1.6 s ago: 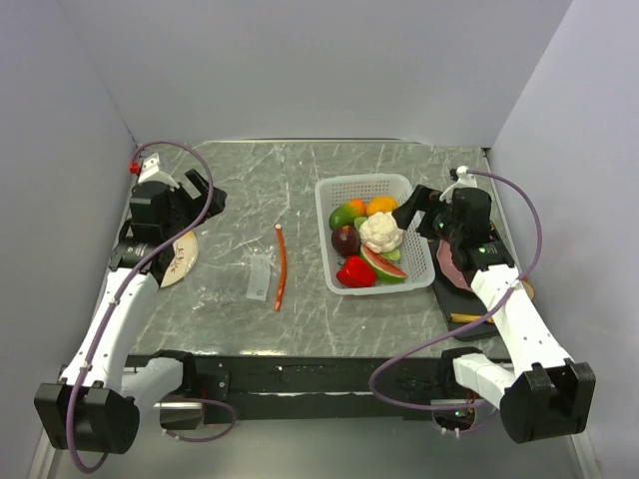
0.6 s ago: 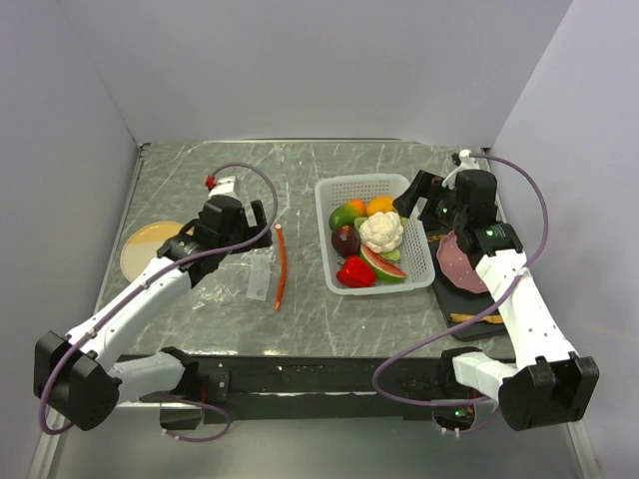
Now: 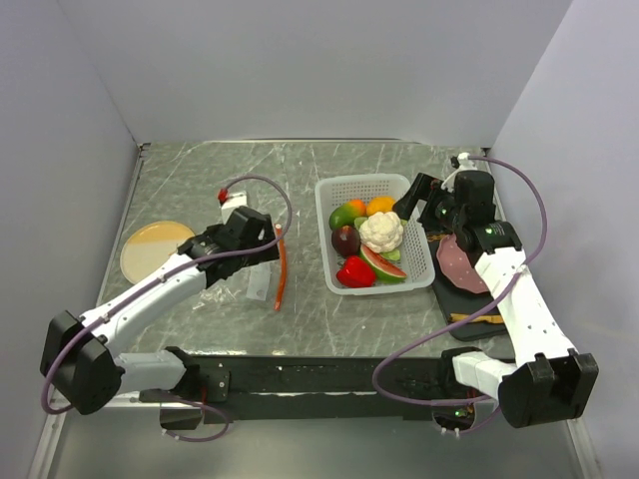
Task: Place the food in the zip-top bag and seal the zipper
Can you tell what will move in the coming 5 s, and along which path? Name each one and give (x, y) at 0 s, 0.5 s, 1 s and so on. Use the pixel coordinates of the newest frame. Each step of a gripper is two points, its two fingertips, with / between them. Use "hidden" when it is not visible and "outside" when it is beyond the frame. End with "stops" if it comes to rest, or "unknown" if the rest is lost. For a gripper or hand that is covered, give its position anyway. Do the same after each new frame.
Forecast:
robot's left gripper: (236, 255)/(272, 248) (254, 263)/(286, 259) (271, 263)/(293, 262) (276, 264)/(291, 262) (280, 264)/(288, 263) (283, 263)/(283, 263) (282, 255)/(282, 255) (279, 269)/(283, 268) (276, 267)/(284, 266) (276, 269)/(280, 269) (276, 264)/(276, 264)

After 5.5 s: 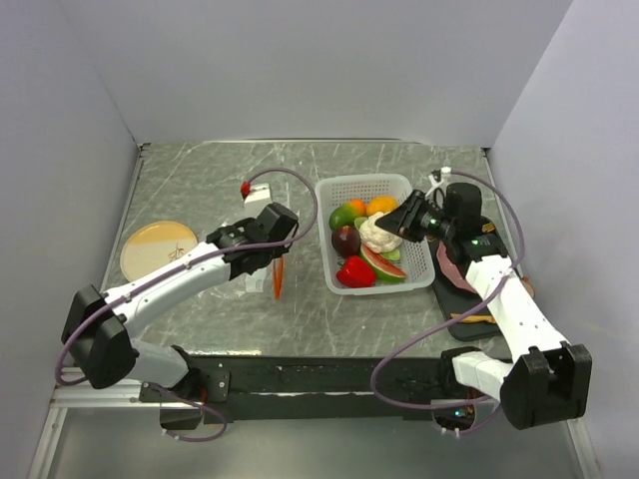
robot's left gripper: (273, 243)/(273, 243) (277, 242)/(277, 242) (281, 240)/(281, 240) (283, 239)/(283, 239) (281, 238)/(281, 238) (260, 240)/(260, 240) (265, 238)/(265, 238) (275, 240)/(275, 240) (274, 242)/(274, 242) stops
robot's right gripper: (376, 221)/(379, 223) (317, 243)/(317, 243) (295, 241)/(295, 241) (285, 246)/(285, 246) (290, 247)/(290, 247) (296, 254)/(296, 254) (277, 250)/(277, 250) (272, 224)/(272, 224) (289, 242)/(289, 242) (283, 237)/(285, 237) (301, 243)/(302, 243)

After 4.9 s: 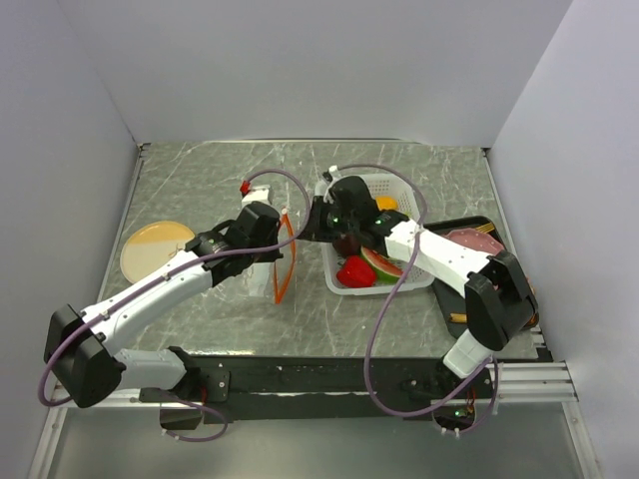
robot's right gripper: (297, 235)/(299, 235) (297, 248)/(298, 248) (293, 256)/(293, 256) (286, 259)/(288, 259) (285, 259)/(294, 263) (289, 254)/(289, 254) (300, 249)/(300, 249) (295, 252)/(310, 255) (324, 226)/(343, 231) (367, 222)/(397, 232) (370, 224)/(399, 234)

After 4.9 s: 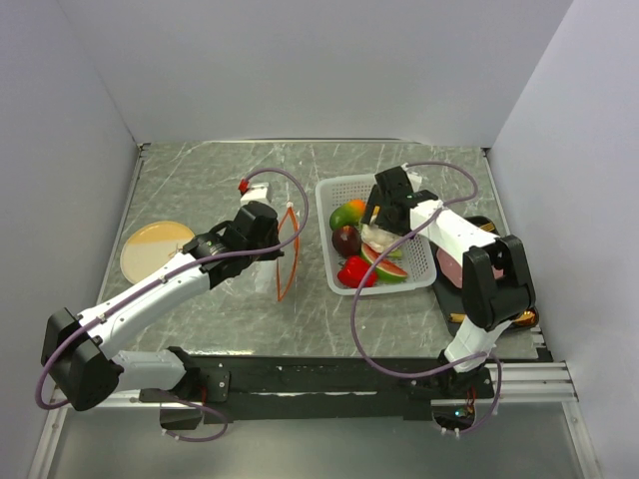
clear zip-top bag with orange zipper: (257, 253) (257, 253) (257, 253) (257, 253) (258, 253) (257, 252) (256, 252) (253, 247) (249, 240) (245, 230) (256, 235)
white cauliflower: (380, 235) (379, 235) (382, 233) (366, 227) (331, 228) (305, 235) (299, 241) (300, 252) stops
robot's left gripper: (278, 243)/(278, 243) (278, 243)/(278, 243) (278, 244)/(278, 244) (278, 244)/(278, 244) (281, 243)/(281, 243) (282, 242)/(282, 242) (276, 241)/(276, 241) (275, 237)/(275, 237) (286, 237)/(286, 237) stops
robot's right gripper: (370, 223)/(399, 233) (380, 229)/(385, 231) (389, 228)/(389, 228) (379, 221)/(382, 222) (334, 219)/(337, 220) (305, 233)/(308, 234) (302, 234)/(305, 235) (303, 247)/(307, 248) (289, 248)/(295, 248) (290, 245)/(296, 246) (296, 236)/(302, 238)

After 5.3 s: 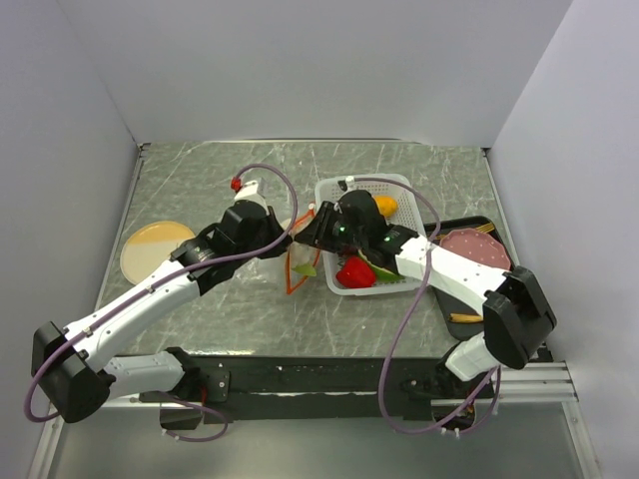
clear zip-top bag with orange zipper: (266, 243) (276, 254) (274, 255) (273, 254) (271, 251) (264, 245) (261, 245) (268, 250) (272, 253) stops
white cauliflower: (301, 250) (301, 260) (268, 269) (269, 269) (267, 267) (257, 265) (251, 268) (259, 270) stops
robot's left gripper: (290, 238)/(290, 238) (289, 237)/(289, 237) (284, 235)/(284, 235) (279, 233)/(279, 233) (275, 233)/(275, 233) (255, 215)/(255, 215) (250, 215)/(250, 215) (276, 228)/(276, 228) stops
robot's right gripper: (298, 237)/(304, 240) (294, 238)/(318, 241) (316, 230)/(337, 232) (311, 252)/(325, 253) (312, 257)/(312, 257) (289, 226)/(289, 226) (284, 236)/(284, 236) (324, 226)/(347, 228) (346, 266)/(374, 266) (344, 274)/(372, 272) (341, 270)/(365, 270)

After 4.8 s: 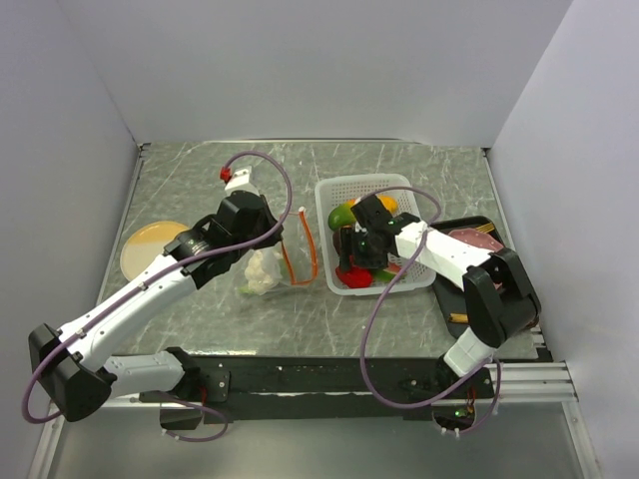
clear zip-top bag with orange zipper: (273, 254) (271, 254) (271, 254) (270, 254) (270, 254) (269, 253) (265, 251) (258, 249) (262, 250) (258, 247) (263, 246)
red bell pepper: (354, 273) (352, 265) (343, 248) (325, 242) (308, 245) (291, 248) (273, 249) (252, 239) (254, 237) (247, 234) (250, 234)
robot's left gripper: (281, 226)/(281, 226) (279, 227)/(279, 227) (279, 227)/(279, 227) (279, 227)/(279, 227) (279, 227)/(279, 227) (275, 225)/(275, 225) (268, 223)/(268, 223) (240, 215)/(241, 215) (249, 218)/(249, 218) (246, 214)/(247, 213) (257, 220)/(257, 220)
robot's right gripper: (342, 271)/(365, 270) (342, 259)/(366, 259) (336, 240)/(357, 242) (314, 239)/(332, 241) (294, 246)/(312, 248) (272, 232)/(291, 234) (273, 234)/(298, 236) (325, 218)/(352, 223) (340, 225)/(368, 232) (342, 233)/(370, 240) (339, 241)/(367, 247)

